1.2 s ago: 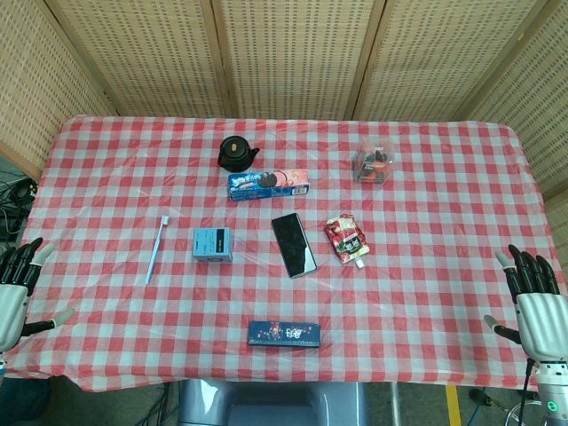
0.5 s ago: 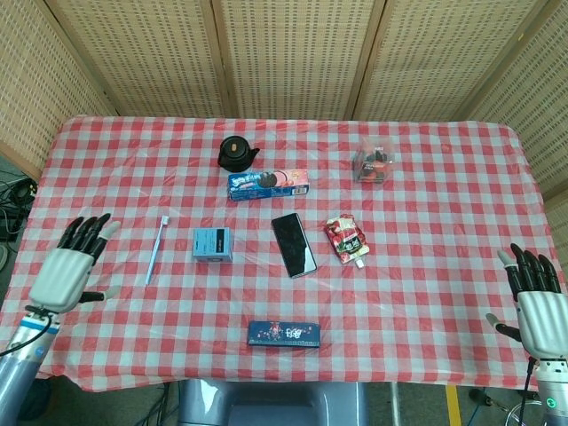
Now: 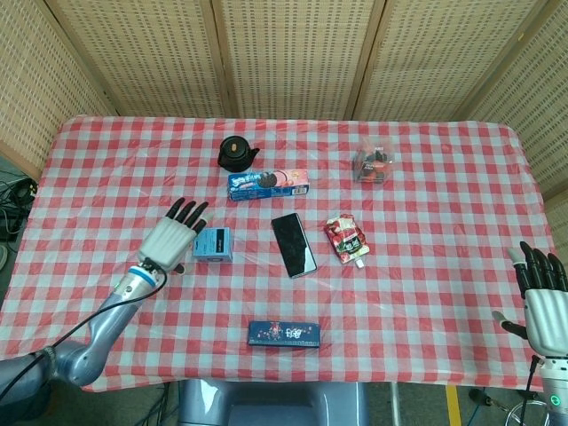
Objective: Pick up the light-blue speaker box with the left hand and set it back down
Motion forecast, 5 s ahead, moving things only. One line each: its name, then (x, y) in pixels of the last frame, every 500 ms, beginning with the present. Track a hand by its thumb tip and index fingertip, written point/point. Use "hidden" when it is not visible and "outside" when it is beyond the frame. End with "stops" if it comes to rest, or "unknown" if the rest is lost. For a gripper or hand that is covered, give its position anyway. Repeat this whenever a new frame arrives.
light-blue speaker box: (213, 245) (213, 245) (218, 244) (232, 242) (237, 249) (230, 258) (222, 266) stops
left robot hand: (195, 268)/(211, 213) (214, 262)/(233, 220) (223, 257)/(231, 228) (236, 254)/(237, 221) (238, 258)/(238, 226) (228, 265)/(230, 221) (214, 275)/(222, 213) (205, 283)/(224, 229) (217, 285)/(237, 233) (223, 284)/(245, 241) (224, 280)/(241, 251)

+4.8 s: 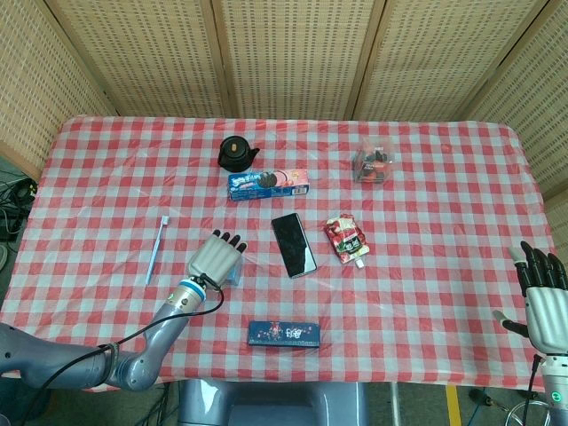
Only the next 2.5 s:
light-blue speaker box: (222, 267) (223, 264) (242, 248) (236, 251) (226, 264) (217, 268)
left robot hand: (224, 281)/(243, 252) (225, 279)/(239, 250) (243, 263)/(245, 226) (235, 263)/(237, 228) (232, 272)/(235, 214) (193, 265)/(193, 199)

